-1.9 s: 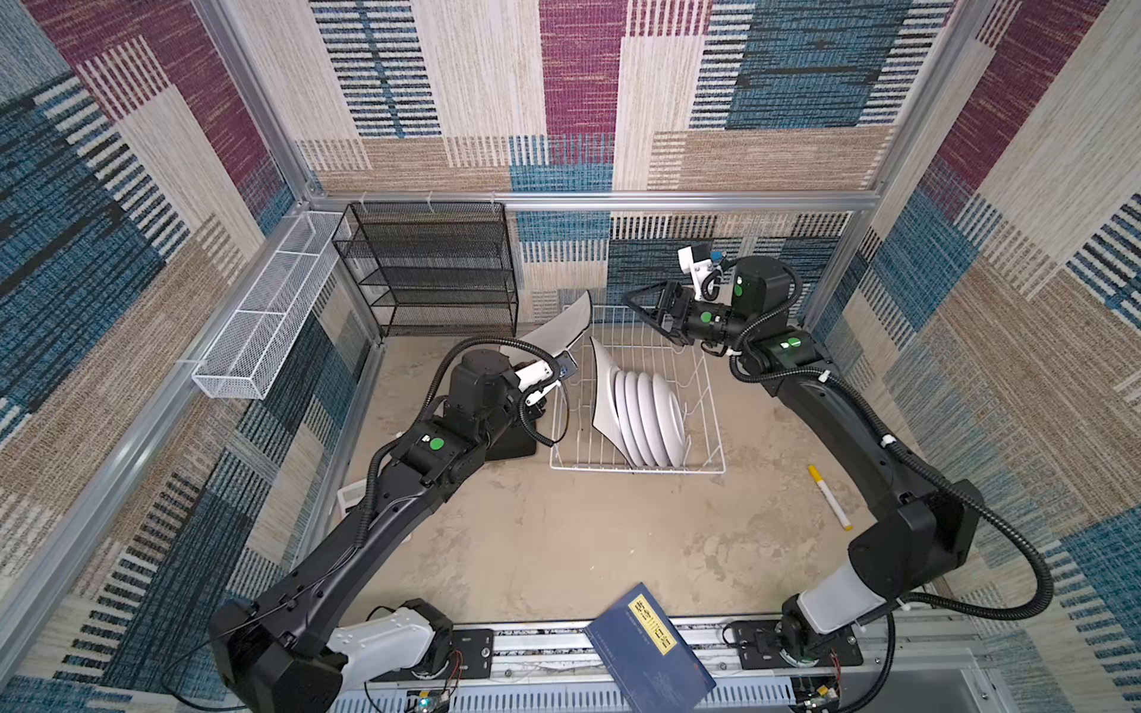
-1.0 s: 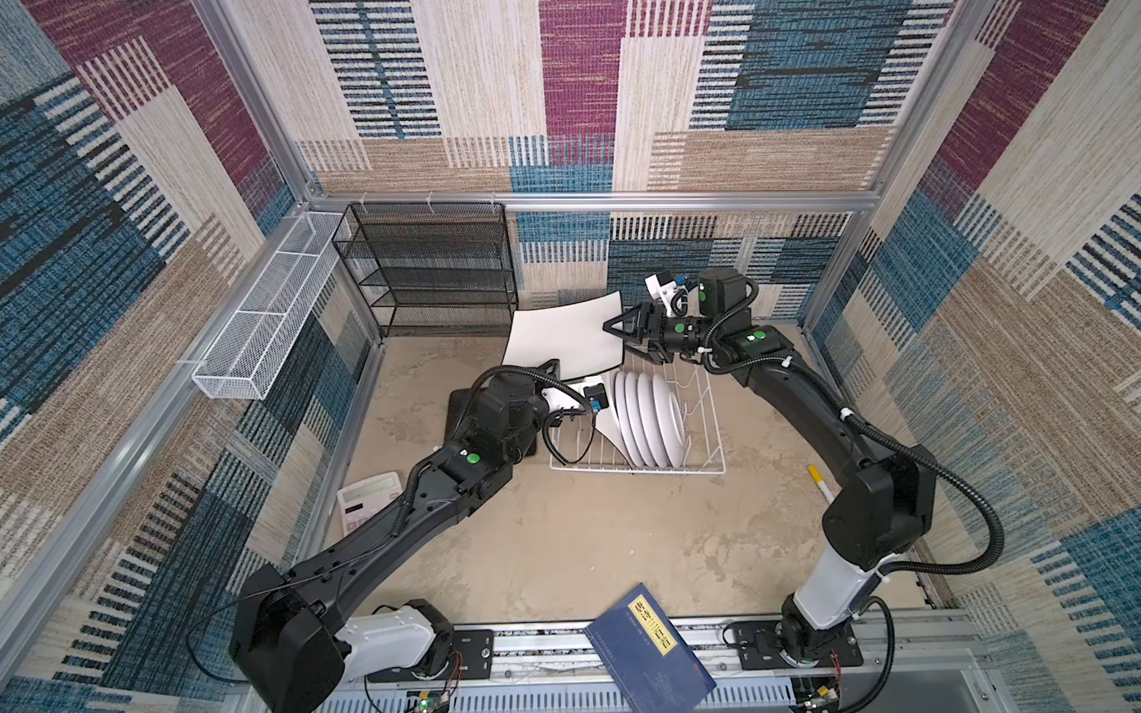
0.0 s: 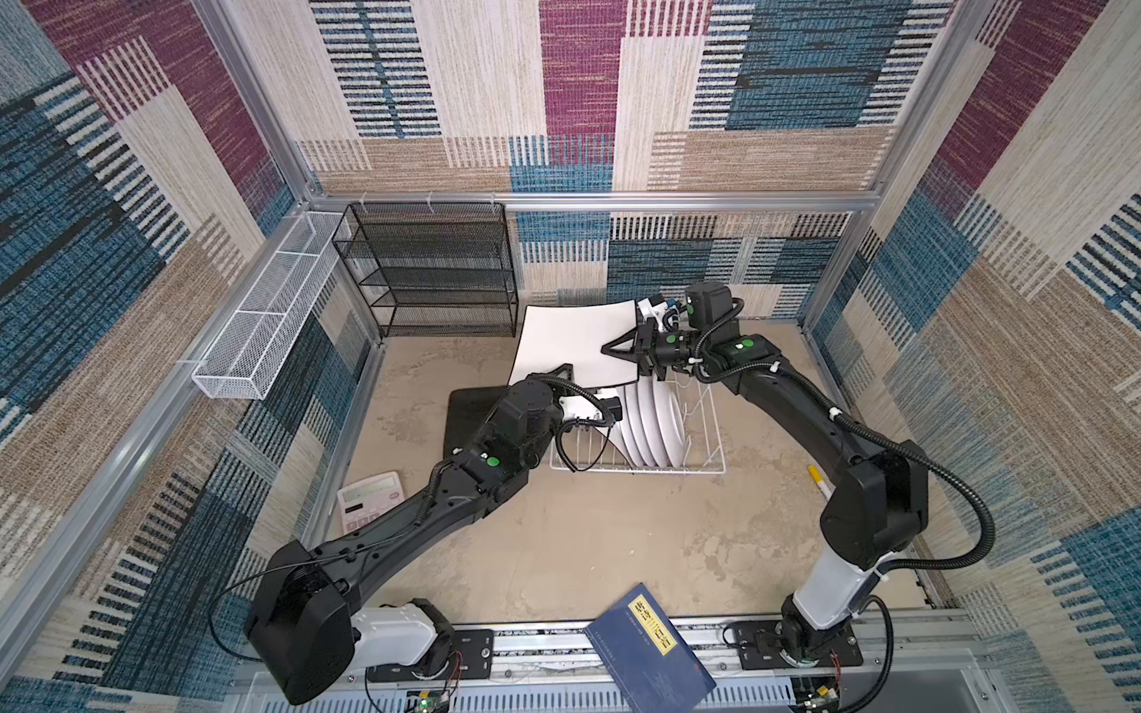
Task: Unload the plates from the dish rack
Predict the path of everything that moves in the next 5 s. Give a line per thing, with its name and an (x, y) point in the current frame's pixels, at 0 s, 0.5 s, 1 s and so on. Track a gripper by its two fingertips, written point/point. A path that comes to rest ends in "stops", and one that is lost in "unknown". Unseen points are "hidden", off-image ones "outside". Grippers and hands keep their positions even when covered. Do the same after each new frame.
white square plate with black rim: (576, 346) (590, 332) (602, 316) (610, 314) (605, 317) (601, 320) (597, 324) (599, 329) (599, 328) (598, 326) (591, 322)
robot's left gripper: (567, 365)/(568, 370) (560, 346)/(571, 378) (536, 343)/(568, 387) (482, 305)/(536, 327) (519, 328)/(551, 321) (547, 342)/(570, 327) (565, 343)/(580, 332) (570, 351)/(575, 346) (572, 346)/(573, 344) (572, 345)/(574, 342) (564, 334)/(566, 332)
robot's right gripper: (602, 350)/(605, 356) (610, 342)/(612, 346) (627, 315)/(629, 320) (636, 317)/(638, 321) (632, 318)/(634, 322) (628, 320)/(630, 323) (625, 326)/(627, 329) (624, 333)/(625, 336) (623, 334)/(624, 337) (625, 325)/(633, 338) (648, 312)/(671, 321)

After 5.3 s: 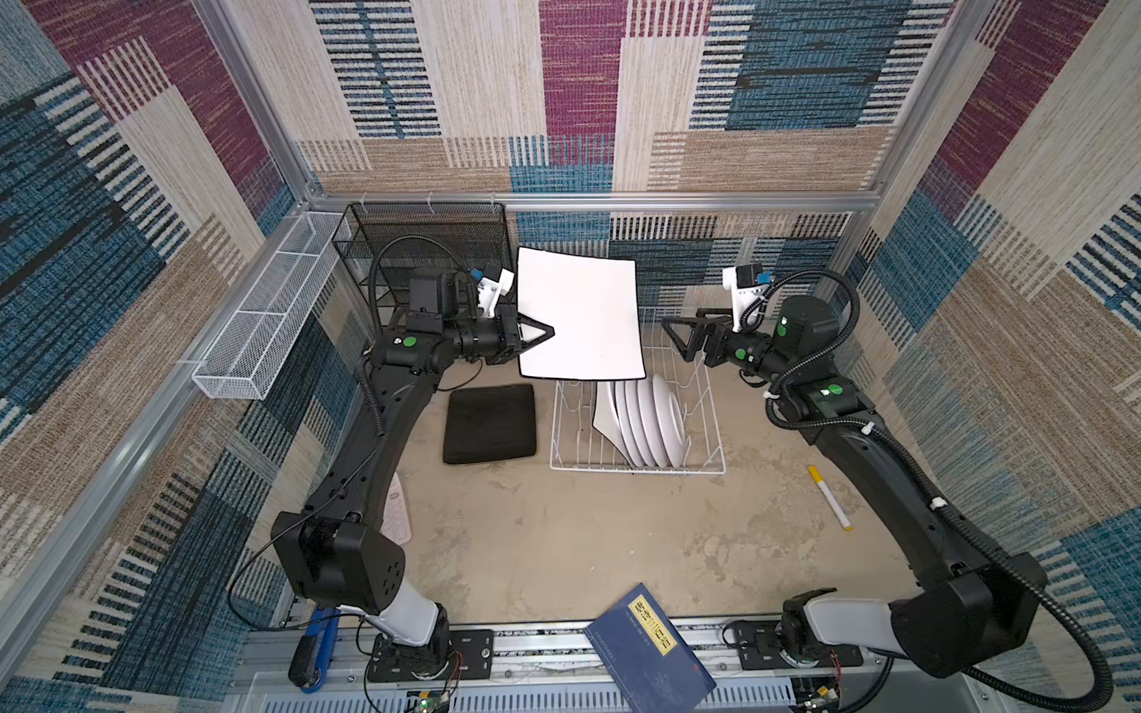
white square plate with black rim: (579, 317) (530, 333) (493, 354) (484, 375) (486, 388) (488, 398) (487, 403) (486, 407) (485, 409) (482, 415) (479, 420)
robot's left gripper: (549, 333)/(552, 331) (504, 343)/(508, 342) (463, 371)/(468, 369) (459, 383)/(463, 381) (462, 398)/(465, 396) (466, 406)/(469, 404) (464, 411)/(466, 409) (463, 419)/(466, 416) (464, 422)/(466, 419) (458, 433)/(464, 426) (451, 438)/(463, 425)
robot's right gripper: (663, 321)/(695, 312) (636, 356)/(672, 322) (619, 374)/(653, 337) (614, 379)/(649, 343) (609, 391)/(641, 355) stops

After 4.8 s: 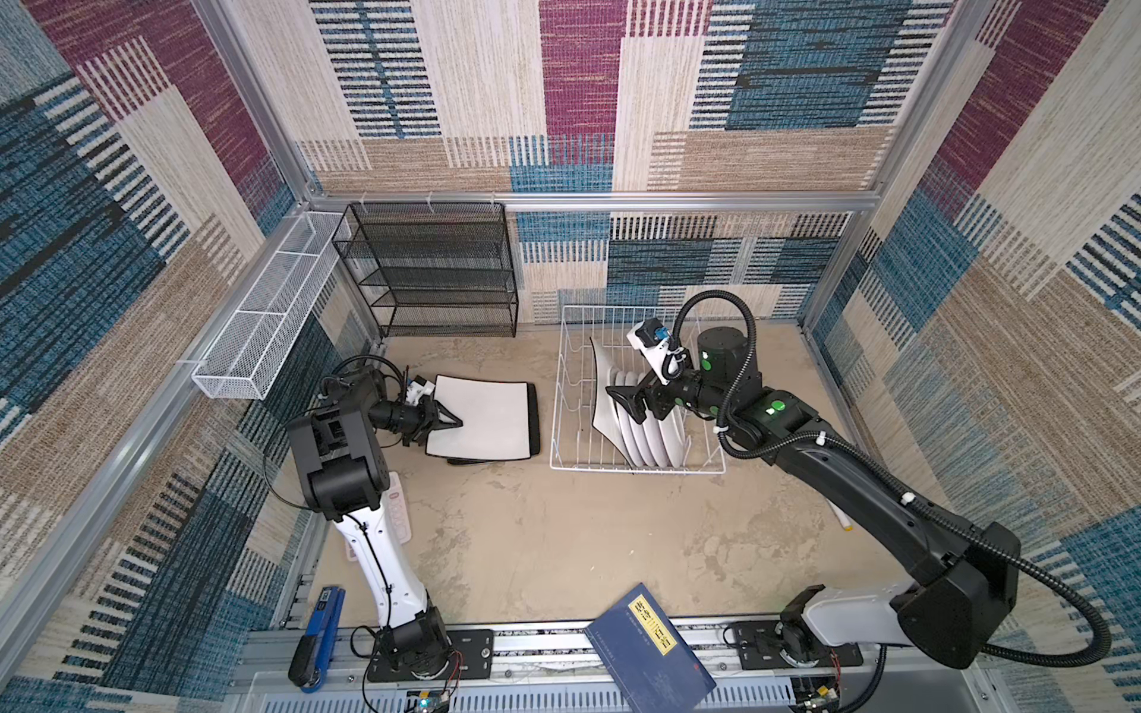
robot's left gripper: (454, 434)/(463, 425) (448, 440)/(462, 427) (440, 444)/(456, 430) (439, 439)/(453, 428) (440, 436)/(456, 424) (442, 425)/(457, 413) (446, 421)/(459, 410) (438, 415)/(448, 408) (428, 425)/(429, 425) (437, 419)/(438, 419) (444, 414)/(444, 413)

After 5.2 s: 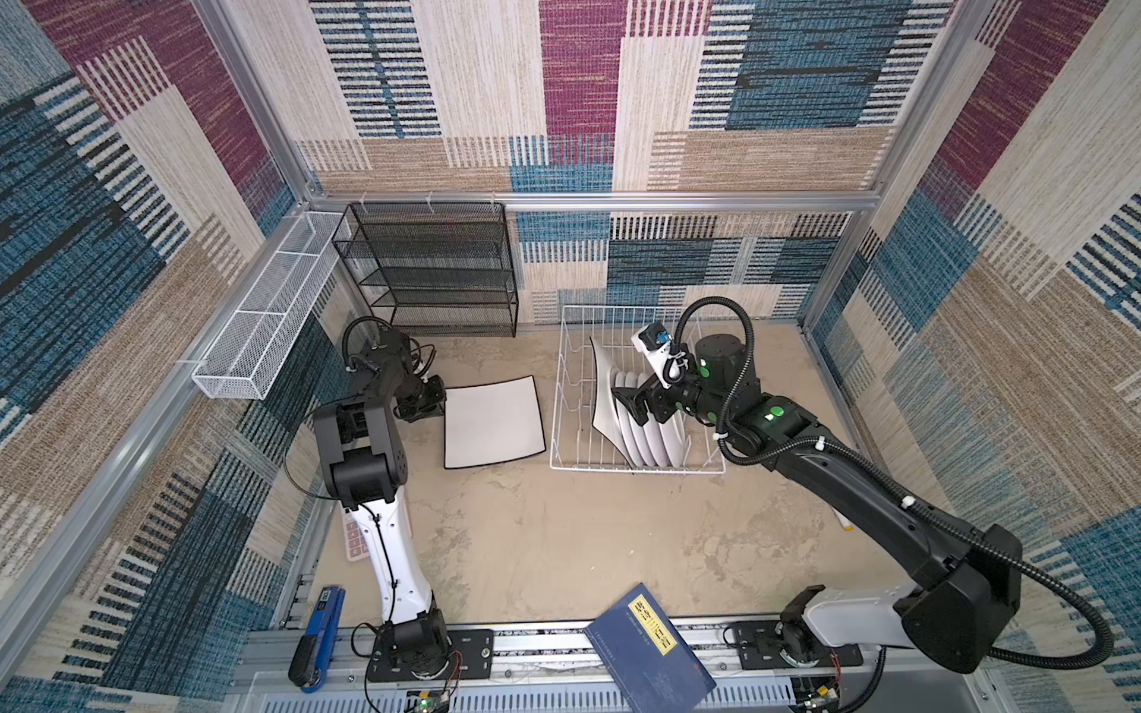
robot's left gripper: (444, 413)/(445, 413) (434, 389)/(444, 384) (490, 357)/(520, 351) (561, 378)/(596, 373) (595, 383)/(618, 379) (600, 387)/(615, 384) (605, 389)/(616, 387) (610, 390)/(615, 388) (607, 391)/(612, 389) (605, 384)/(611, 382) (600, 374)/(606, 372)
robot's right gripper: (613, 390)/(649, 357) (620, 385)/(658, 353) (630, 380)/(671, 351) (667, 387)/(708, 368) (668, 392)/(708, 374) (667, 390)/(707, 372) (667, 388)/(708, 371) (668, 388)/(709, 371) (668, 387)/(709, 370) (670, 382)/(711, 366) (671, 377)/(712, 361)

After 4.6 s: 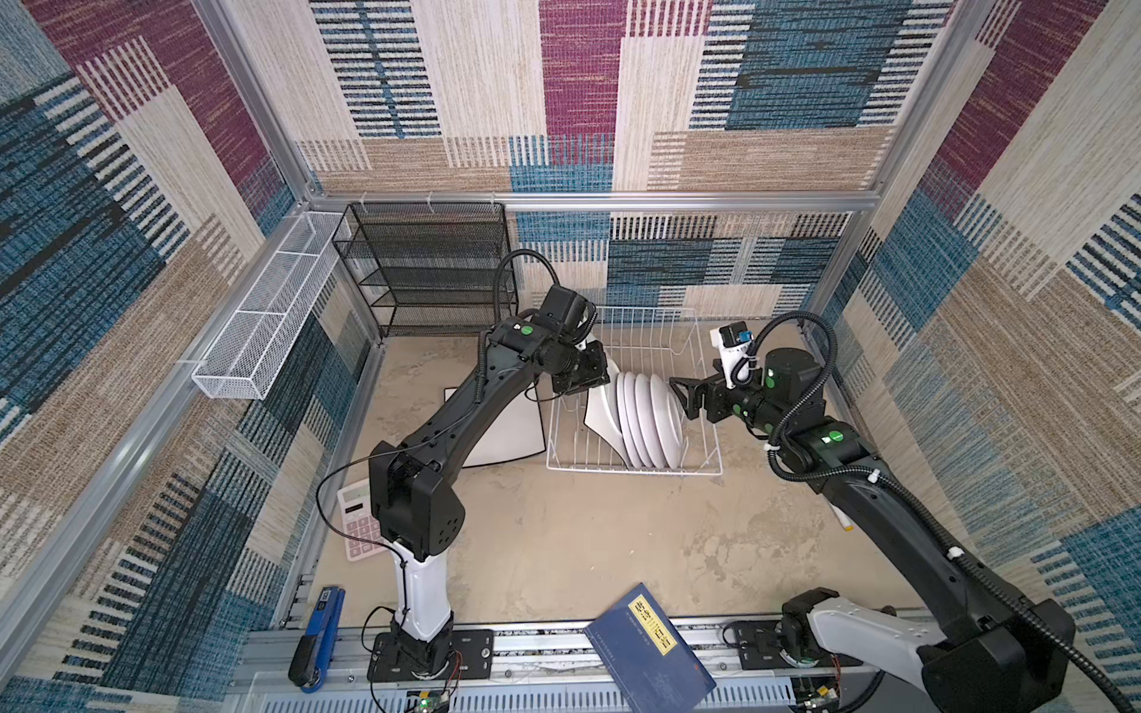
white square plate with black rim: (604, 399) (598, 393) (591, 384) (583, 367) (569, 343) (554, 324) (565, 322) (584, 327) (588, 332) (593, 339) (598, 344)
robot's left gripper: (604, 381)/(610, 379) (599, 373)/(605, 372) (589, 371)/(595, 369) (583, 355)/(589, 354) (570, 336)/(577, 336) (557, 327)/(563, 330) (568, 343)/(573, 349) (586, 356)/(588, 362) (587, 357)/(588, 363) (594, 365)/(595, 371) (598, 370)/(599, 376)
robot's right gripper: (671, 380)/(713, 364) (670, 376)/(712, 360) (668, 372)/(709, 357) (665, 365)/(704, 354) (655, 347)/(691, 346) (653, 318)/(679, 330) (645, 291)/(661, 314) (634, 320)/(648, 344) (632, 321)/(644, 341) (624, 334)/(636, 350) (625, 349)/(631, 358)

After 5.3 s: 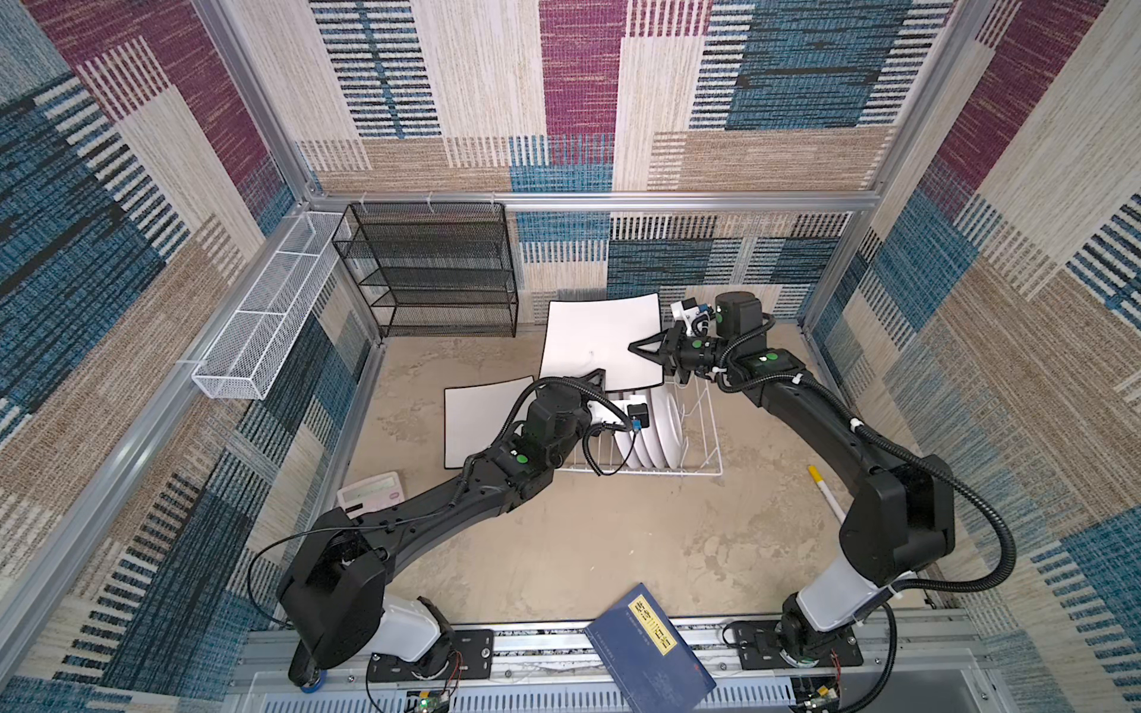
white square plate with black rim: (601, 344) (603, 344) (615, 323) (628, 317) (624, 321) (617, 328) stops
robot's left gripper: (600, 370)/(600, 376) (596, 359)/(601, 380) (569, 341)/(594, 385) (515, 311)/(567, 343) (502, 320)/(543, 312) (542, 337)/(570, 320) (568, 343)/(587, 326) (579, 343)/(590, 333) stops
robot's right gripper: (630, 350)/(631, 352) (632, 346)/(634, 350) (645, 325)/(646, 329) (654, 319)/(656, 323) (652, 323)/(654, 327) (648, 328)/(650, 332) (641, 333)/(643, 336) stops

